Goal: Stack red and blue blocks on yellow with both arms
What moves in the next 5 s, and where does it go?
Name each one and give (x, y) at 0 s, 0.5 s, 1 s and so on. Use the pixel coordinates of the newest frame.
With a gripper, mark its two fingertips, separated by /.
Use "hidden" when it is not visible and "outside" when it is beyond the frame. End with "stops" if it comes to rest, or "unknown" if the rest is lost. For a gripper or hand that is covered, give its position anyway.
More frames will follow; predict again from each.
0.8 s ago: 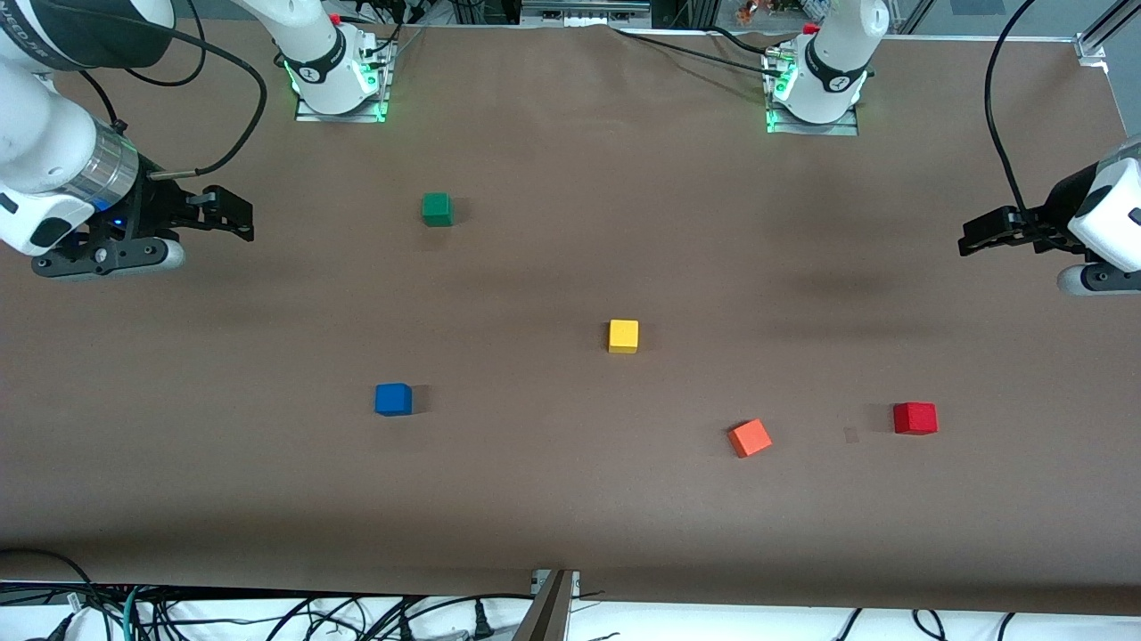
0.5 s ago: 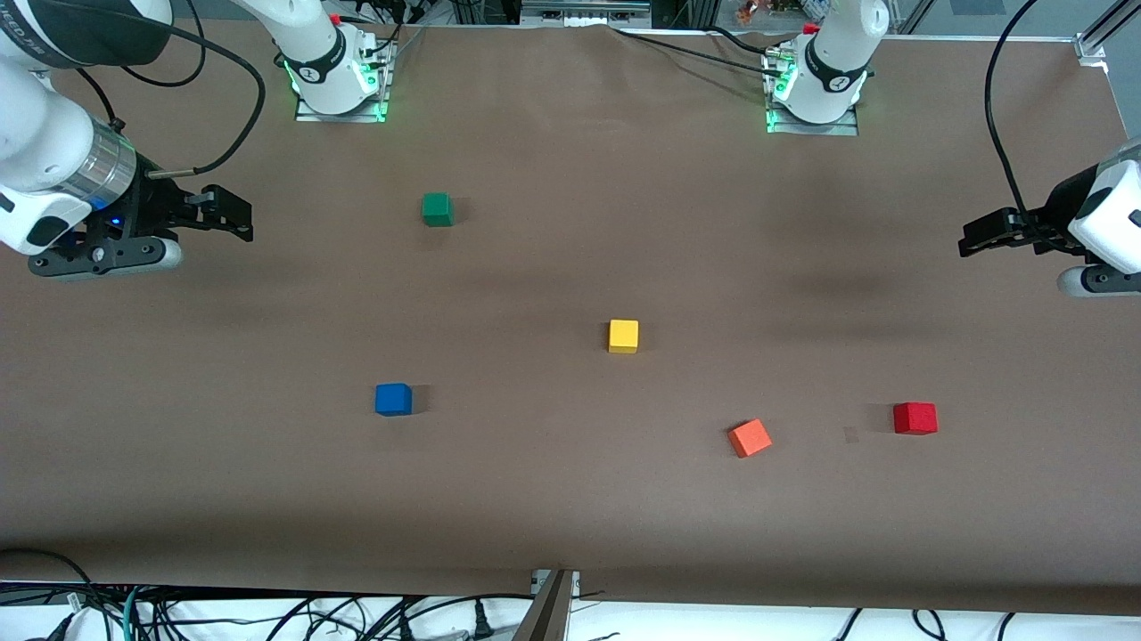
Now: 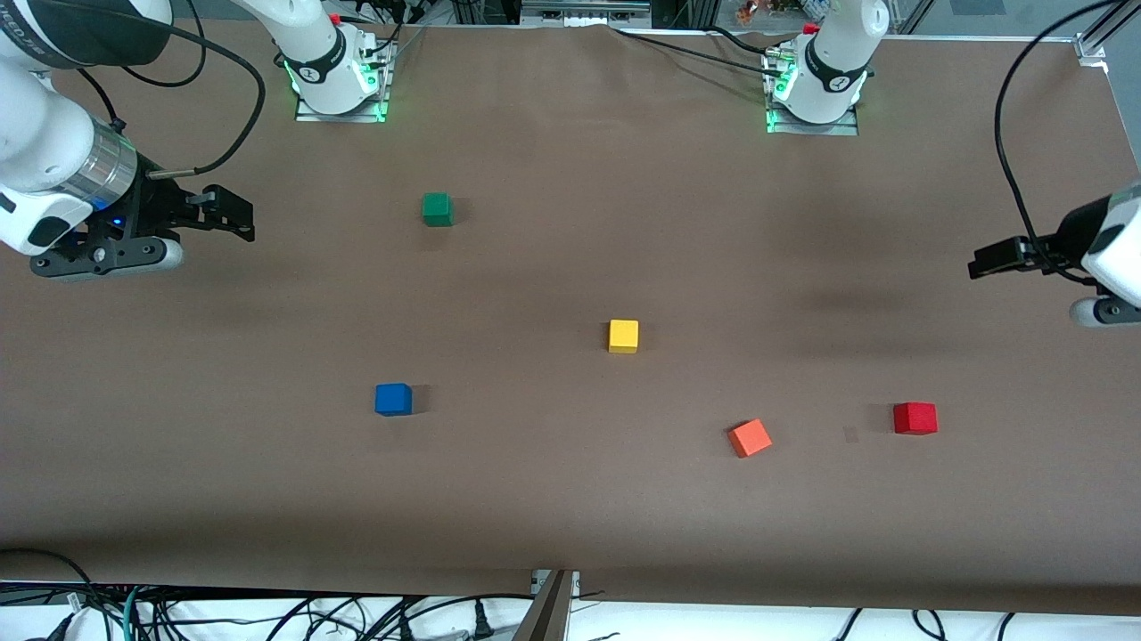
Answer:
red block: (915, 418) (915, 418) (915, 418) (915, 418) (915, 418) (918, 420) (837, 417) (700, 371) (664, 350) (634, 331) (626, 326)
robot's left gripper: (971, 271)/(1038, 267) (949, 337)/(1010, 335) (916, 385)/(970, 387) (909, 405)/(961, 409) (893, 419)/(943, 423) (906, 424)/(935, 426) (822, 419)/(852, 424) (687, 372)/(716, 376) (616, 327)/(645, 333) stops
robot's right gripper: (181, 244)/(249, 236) (184, 250)/(251, 240) (189, 263)/(255, 253) (203, 289)/(267, 279) (256, 342)/(312, 333) (308, 388)/(358, 383) (363, 401)/(411, 394) (367, 406)/(408, 400) (373, 403)/(402, 399) (365, 397)/(396, 391) (390, 388)/(423, 383)

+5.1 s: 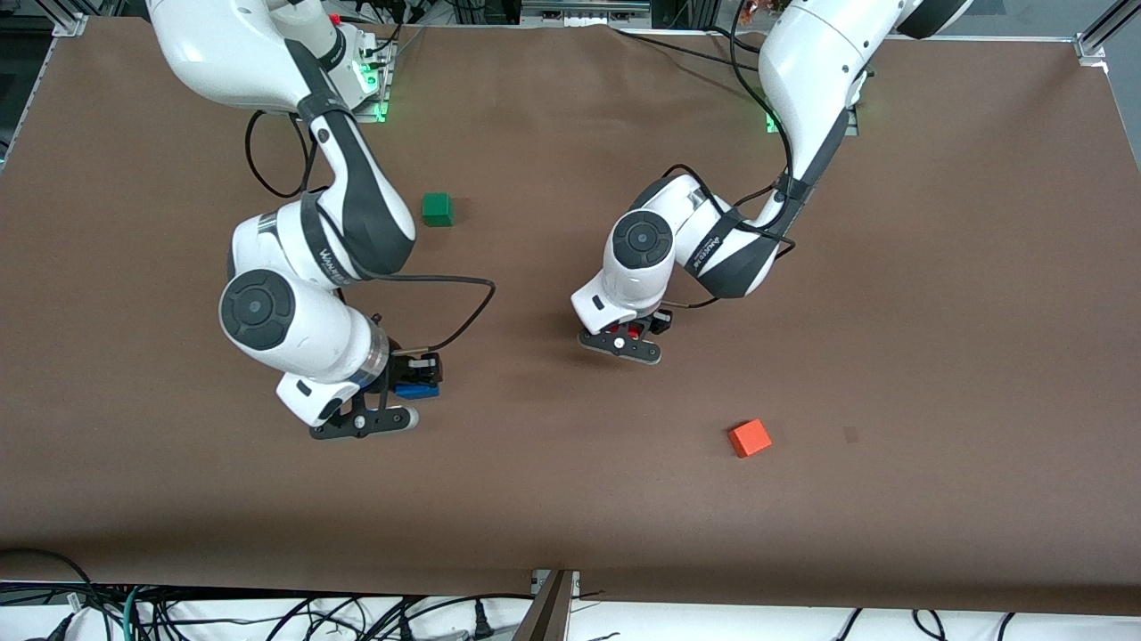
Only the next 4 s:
blue block: (417, 379) (452, 367) (506, 354) hidden hidden (628, 317) stops
robot's left gripper: (609, 322)/(637, 329) (608, 325)/(642, 333) (671, 339)/(730, 343) (853, 349)/(923, 345) (941, 314)/(1013, 308) (956, 279)/(1024, 270) stops
robot's right gripper: (397, 386)/(430, 382) (433, 371)/(466, 370) (476, 357)/(508, 361) (578, 309)/(608, 318) (603, 310)/(631, 320) (612, 314)/(640, 323) (603, 311)/(646, 326) (568, 309)/(617, 331) (405, 291)/(464, 312)

